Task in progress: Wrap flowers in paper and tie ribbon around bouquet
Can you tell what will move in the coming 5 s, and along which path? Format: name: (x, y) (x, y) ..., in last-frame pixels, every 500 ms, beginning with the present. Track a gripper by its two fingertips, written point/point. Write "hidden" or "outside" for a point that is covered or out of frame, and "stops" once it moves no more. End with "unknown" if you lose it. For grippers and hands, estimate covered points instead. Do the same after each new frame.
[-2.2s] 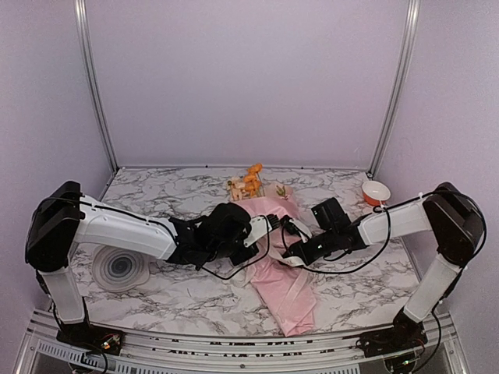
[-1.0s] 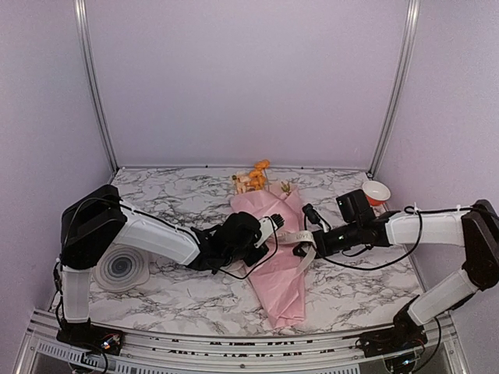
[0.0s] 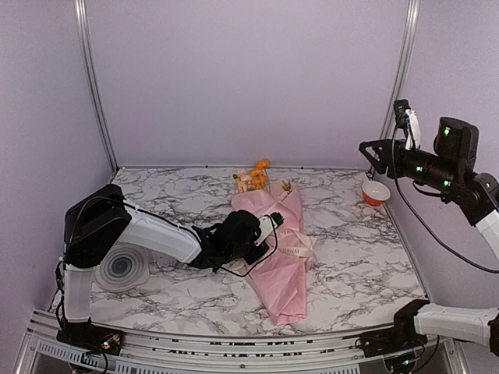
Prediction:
cream printed ribbon: (285, 251) (290, 254) (290, 254) (290, 253) (290, 252) (290, 253) (287, 255) (284, 256) (282, 258) (281, 263) (281, 269)
robot's left gripper: (262, 237)/(262, 237) (262, 237)/(262, 237) (262, 236)/(262, 236) (260, 233)/(260, 233) (258, 234)/(259, 237) (266, 250)/(272, 273) (277, 231)/(283, 247) (286, 244)/(287, 248) (277, 253)/(277, 254) (279, 264)/(281, 271) (284, 258)/(284, 273)
robot's right gripper: (357, 147)/(368, 147) (285, 207)/(288, 205) (284, 227)/(286, 227) (274, 218)/(276, 218) (278, 223)/(281, 223) (279, 224)/(283, 224) stops

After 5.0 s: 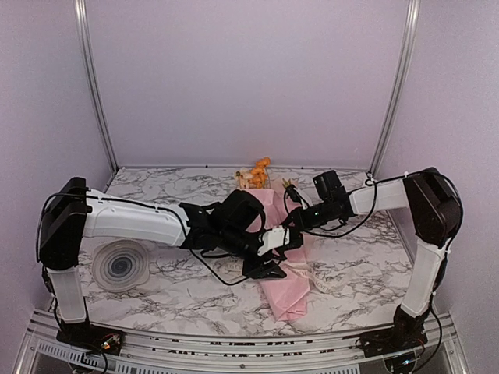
cream printed ribbon: (281, 269) (278, 269) (279, 270) (276, 254) (270, 248) stops
robot's left gripper: (284, 260)/(284, 275) (289, 243)/(291, 257) (284, 261)/(284, 270) (282, 247)/(282, 247) (271, 219)/(271, 219) (277, 223)/(277, 223) (277, 223)/(277, 223) (276, 223)/(279, 225) (254, 214)/(268, 228) (204, 260)/(221, 271) (208, 267)/(208, 267)
robot's right gripper: (282, 227)/(285, 227) (282, 227)/(286, 227) (282, 228)/(286, 227) (283, 229)/(286, 229) (284, 229)/(287, 229) (287, 228)/(290, 228) (285, 228)/(289, 228) (286, 229)/(286, 229) (290, 231)/(290, 231) stops

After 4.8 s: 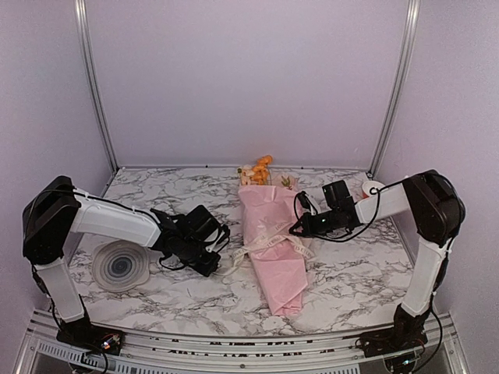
pink paper-wrapped bouquet: (273, 235) (273, 234) (272, 233) (276, 224) (276, 220) (274, 219) (273, 220) (274, 221) (274, 222) (276, 226) (277, 244)
cream printed ribbon: (267, 246) (268, 246) (270, 245) (280, 243) (282, 244) (272, 245) (271, 246) (273, 245) (281, 237) (290, 233) (290, 248)
robot's left gripper: (213, 268)/(215, 269) (191, 257)/(191, 257) (183, 252)/(183, 252) (175, 252)/(175, 252) (163, 252)/(163, 252) (149, 244)/(149, 244) (144, 244)/(144, 244) (142, 244)/(142, 244) (194, 196)/(194, 196) (247, 190)/(247, 190) (239, 208)/(239, 208)
robot's right gripper: (291, 231)/(291, 231) (298, 230)/(298, 230) (315, 230)/(315, 230) (353, 231)/(353, 231) (375, 230)/(375, 230) (379, 238)/(379, 238) (381, 240)/(381, 241) (384, 242)/(384, 242) (335, 212)/(335, 212) (322, 196)/(322, 196) (342, 221)/(342, 221)

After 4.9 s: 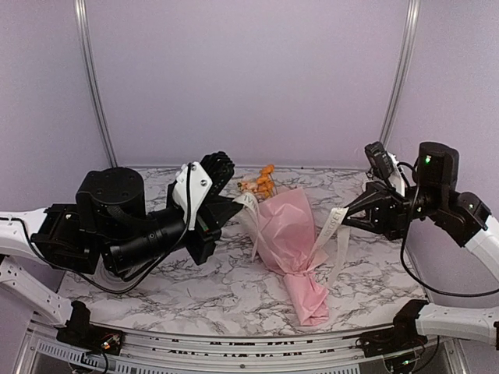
pink paper-wrapped bouquet: (286, 242) (252, 250) (249, 251) (253, 258) (253, 259) (253, 259) (256, 261) (266, 265) (272, 266) stops
cream printed ribbon: (300, 245) (260, 256) (266, 254) (274, 247) (260, 245) (233, 242) (236, 251) (267, 278) (281, 287) (285, 287) (287, 287)
robot's left gripper: (242, 205)/(242, 205) (173, 179)/(173, 179) (260, 216)/(260, 216) (301, 206)/(301, 206) (262, 191)/(262, 191) (199, 163)/(199, 163) (186, 223)/(186, 223) (239, 296)/(242, 298) (216, 289)/(231, 310) (255, 266)/(273, 297) (274, 279)/(279, 289)
robot's right gripper: (338, 218)/(338, 218) (340, 217)/(344, 216) (320, 216)/(335, 210) (275, 274)/(269, 253) (250, 275)/(241, 254) (235, 267)/(235, 266) (233, 266)/(233, 266) (251, 264)/(251, 264) (260, 262)/(260, 262) (269, 271)/(269, 271) (269, 272)/(269, 272)

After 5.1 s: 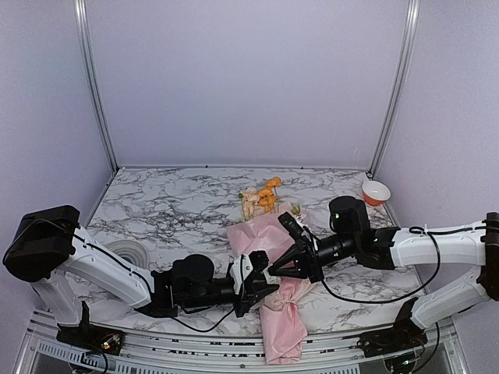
cream printed ribbon: (287, 287) (292, 285) (293, 286) (294, 287) (296, 271) (265, 274) (265, 292) (265, 294) (265, 294) (265, 294) (261, 295)
robot's left gripper: (276, 283)/(278, 288) (279, 285)/(279, 285) (283, 285)/(283, 285) (284, 291)/(284, 291) (285, 295)/(285, 295) (287, 302)/(287, 302) (287, 301)/(287, 301) (286, 301)/(286, 301) (286, 301)/(286, 301) (285, 300)/(285, 300) (274, 280)/(288, 306)
robot's right gripper: (270, 271)/(270, 271) (300, 222)/(316, 218) (329, 254)/(345, 252) (343, 249)/(343, 249) (314, 216)/(314, 216) (214, 227)/(214, 227) (198, 246)/(213, 227) (269, 245)/(268, 225) (288, 294)/(282, 276) (281, 289)/(280, 284) (280, 281)/(280, 281)

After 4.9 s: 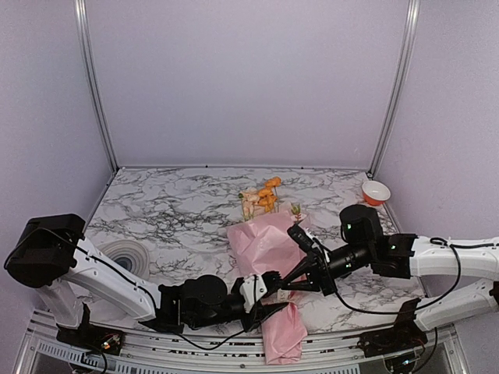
cream printed ribbon: (264, 295) (253, 295) (246, 295) (255, 297) (303, 304) (297, 310) (293, 313) (289, 312) stops
robot's left gripper: (281, 290)/(288, 305) (229, 261)/(252, 274) (164, 293)/(186, 297) (219, 288)/(219, 288) (360, 303)/(360, 303) (364, 297)/(359, 327) (337, 281)/(333, 326) (246, 268)/(256, 293) (264, 270)/(271, 290) (272, 288)/(273, 290) (269, 285)/(269, 285)
robot's right gripper: (281, 286)/(281, 286) (276, 274)/(276, 274) (273, 274)/(273, 274) (271, 270)/(271, 270) (274, 256)/(274, 256) (274, 256)/(274, 256) (274, 259)/(274, 259) (263, 264)/(263, 264) (257, 273)/(257, 273) (257, 275)/(257, 275) (271, 272)/(275, 263)

